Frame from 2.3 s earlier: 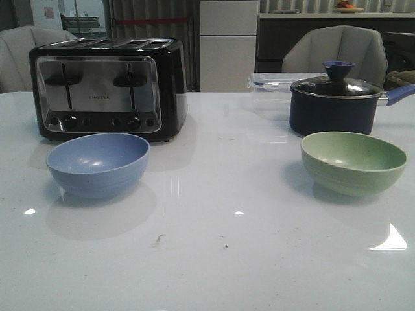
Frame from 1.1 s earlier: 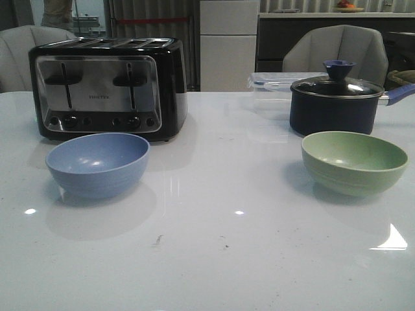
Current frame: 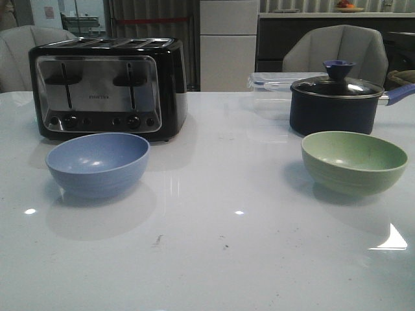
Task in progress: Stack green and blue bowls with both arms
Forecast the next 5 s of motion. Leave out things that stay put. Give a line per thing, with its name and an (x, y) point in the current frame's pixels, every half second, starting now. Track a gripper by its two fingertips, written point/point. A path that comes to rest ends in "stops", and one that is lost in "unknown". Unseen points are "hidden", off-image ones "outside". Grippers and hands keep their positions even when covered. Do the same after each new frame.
green bowl: (354, 163) (354, 163) (354, 163) (313, 176) (262, 192) (211, 208) (202, 211) stops
blue bowl: (98, 165) (98, 165) (98, 165) (98, 165) (98, 165) (98, 165) (98, 165) (98, 165) (98, 165) (95, 166) (110, 139)
robot's left gripper: outside outside outside outside outside outside outside outside (3, 128)/(50, 128) (46, 168)/(69, 167) (58, 149)/(67, 148)
robot's right gripper: outside outside (388, 158)/outside (391, 150)/(406, 150) (285, 133)/(298, 132) (237, 196)/(256, 192) (261, 107)/(287, 101) (380, 72)/(408, 62) (384, 68)/(413, 58) stops

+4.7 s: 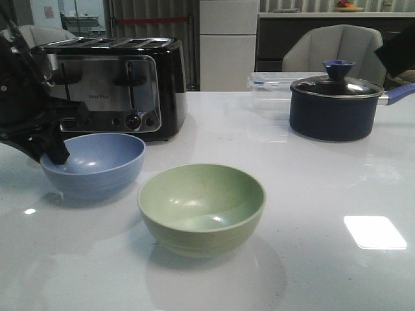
blue bowl: (93, 166) (121, 120) (180, 162) (196, 180) (200, 191) stops
robot's left gripper: (54, 167)/(63, 166) (84, 116)/(93, 115) (151, 143)/(159, 144) (150, 173)/(173, 177) (104, 64)/(132, 66) outside outside outside outside outside outside
robot's right gripper: (384, 69)/(412, 59) (384, 69)/(412, 59) (384, 69)/(412, 59) (384, 69)/(412, 59) (384, 69)/(412, 59) (384, 69)/(412, 59) (400, 112)/outside (410, 119)/outside stops

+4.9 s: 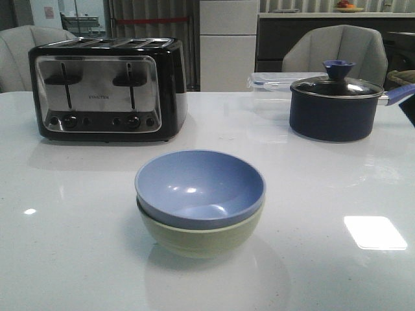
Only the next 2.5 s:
robot's right gripper: (410, 120)/outside (410, 120)/outside (410, 120)/outside outside outside outside

